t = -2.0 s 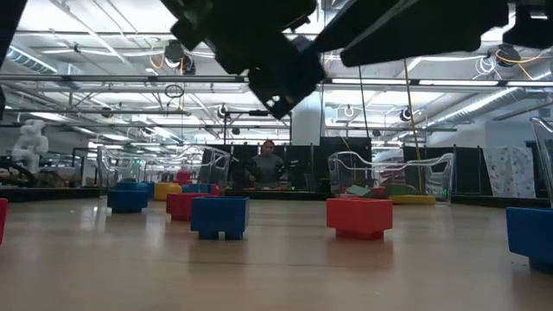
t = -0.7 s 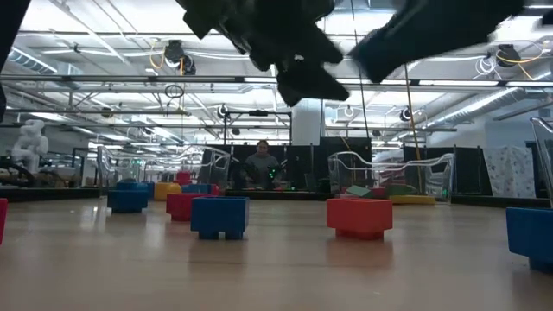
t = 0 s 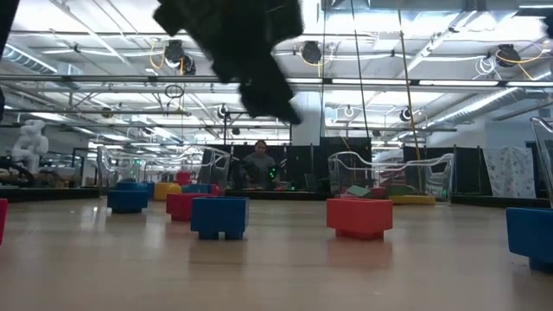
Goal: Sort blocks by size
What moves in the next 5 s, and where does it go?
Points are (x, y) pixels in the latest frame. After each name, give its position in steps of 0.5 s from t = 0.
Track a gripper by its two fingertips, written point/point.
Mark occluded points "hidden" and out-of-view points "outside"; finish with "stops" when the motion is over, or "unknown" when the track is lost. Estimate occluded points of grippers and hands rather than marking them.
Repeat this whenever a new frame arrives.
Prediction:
blue block: (128, 201) (128, 201) (128, 201) (128, 201) (128, 198) (135, 197) (194, 141) (282, 45) (340, 25) (352, 23) (352, 20)
robot's left gripper: (297, 120)/(290, 95) (232, 105)/(229, 90) (161, 171)/(159, 171) (137, 184)/(144, 177) (126, 207)/(133, 205) (136, 204)/(139, 204) (192, 159)/(194, 156) (287, 50)/(288, 39) (345, 38)/(349, 26) (353, 31)/(358, 19) (349, 47)/(357, 26)
robot's right gripper: outside/(551, 22) outside outside outside outside outside outside outside outside (342, 34)/(347, 29) (344, 34)/(345, 30)

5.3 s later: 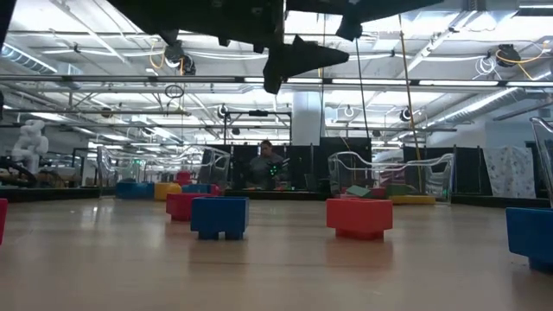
blue block: (352, 18) (369, 34) hidden hidden hidden hidden hidden hidden hidden hidden hidden
blue block: hidden hidden hidden hidden hidden hidden hidden hidden (50, 167) (208, 72) (288, 47)
robot's left gripper: (348, 52)/(360, 6) (329, 26)/outside (207, 84)/(209, 65) (108, 100)/(84, 89) (51, 104)/(9, 84) (11, 151)/outside (8, 182)/outside outside (45, 188)/(26, 188) (216, 88)/(212, 79) (337, 68)/(342, 58)
robot's right gripper: (350, 24)/(350, 23) (394, 29)/(389, 33) outside outside outside outside outside outside outside outside/(550, 7) outside/(408, 15)

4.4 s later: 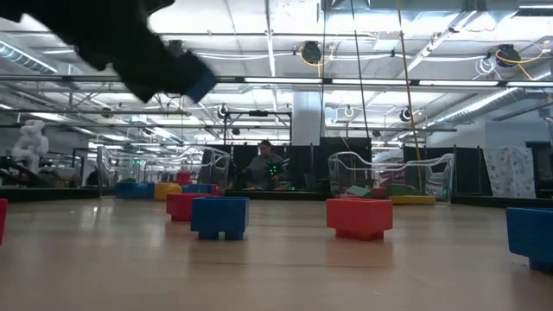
blue block: (192, 77) (272, 52) (352, 27) (400, 15) (425, 11) (445, 8) hidden hidden hidden hidden hidden
dark red block: (188, 206) (188, 206) (188, 206) (188, 206) (188, 206) (188, 206) (189, 206) (190, 204) (186, 205) (186, 206) (235, 179)
robot's left gripper: (198, 91)/(192, 81) (315, 80)/(319, 73) (370, 48)/(377, 36) (381, 20)/(388, 7) (375, 32)/(390, 5) (307, 122)/(315, 109) (207, 175)/(205, 184) (187, 179)/(185, 190) (188, 180)/(185, 190) (203, 173)/(168, 186) (207, 205)/(162, 224)
robot's right gripper: outside outside/(421, 17) outside/(379, 14) outside/(371, 17) outside/(376, 10) outside outside outside outside outside outside

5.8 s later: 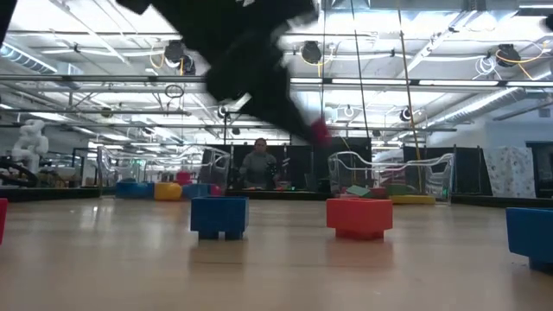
dark red block: (317, 133) (347, 65) (349, 57) (354, 67) (357, 73) hidden hidden hidden hidden hidden hidden
bright red block: (359, 218) (359, 218) (359, 218) (359, 218) (359, 218) (359, 218) (359, 218) (359, 218) (360, 218) (369, 209) (449, 97)
robot's left gripper: (315, 136)/(317, 142) (344, 65)/(350, 74) (343, 61)/(349, 70) (341, 63)/(347, 73) (340, 74)/(348, 87) (350, 136)/(386, 122) (327, 168)/(367, 172) (324, 190)/(372, 195) (336, 211)/(383, 220) (349, 211)/(371, 216) (431, 102)/(460, 82)
robot's right gripper: outside (397, 23)/(408, 50) (340, 38)/(360, 69) (327, 71)/(338, 85) (380, 45)/(384, 55) outside outside outside outside outside outside

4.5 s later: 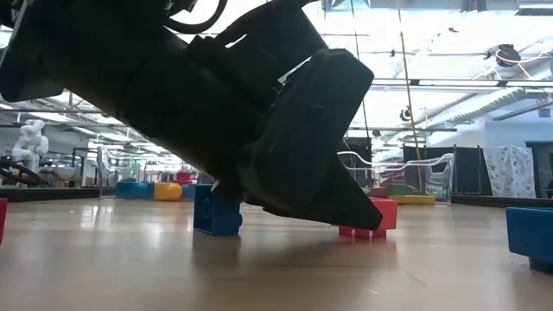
bright red block: (364, 217) (447, 104) (476, 4) hidden hidden hidden hidden hidden hidden hidden hidden
blue block: (218, 209) (218, 209) (218, 209) (218, 209) (218, 209) (218, 209) (218, 209) (224, 207) (318, 137) (405, 50) (434, 13)
robot's left gripper: (349, 211)/(371, 216) (429, 109)/(458, 93) (467, 12)/outside outside outside (248, 127)/(214, 124) (251, 170)/(208, 184) (239, 195)/(221, 201) (304, 152)/(299, 155) (414, 21)/(421, 12) (422, 6)/outside
robot's right gripper: outside outside outside outside outside outside outside outside outside outside outside/(420, 26)

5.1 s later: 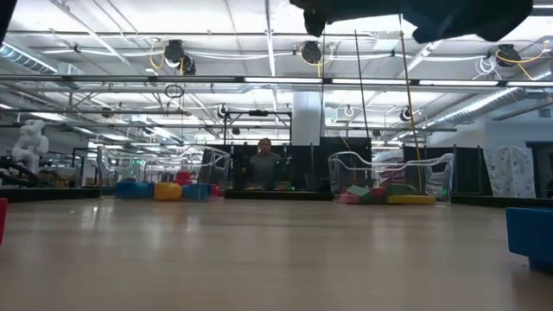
blue block: (435, 11) (436, 8) (548, 21) hidden hidden hidden hidden hidden hidden hidden hidden
blue block: (537, 238) (537, 238) (537, 238) (537, 238) (537, 238) (537, 238) hidden hidden (532, 157) (524, 31) (522, 23)
robot's left gripper: outside outside (417, 24)/outside (455, 61)/(495, 3) (480, 110)/(551, 52) (496, 158)/outside (516, 232)/outside (546, 268)/outside (546, 141)/outside (543, 46)/outside (548, 19)/outside
robot's right gripper: outside/(419, 34) (429, 12)/(423, 24) outside outside outside outside outside outside outside outside/(516, 38) outside/(484, 8)

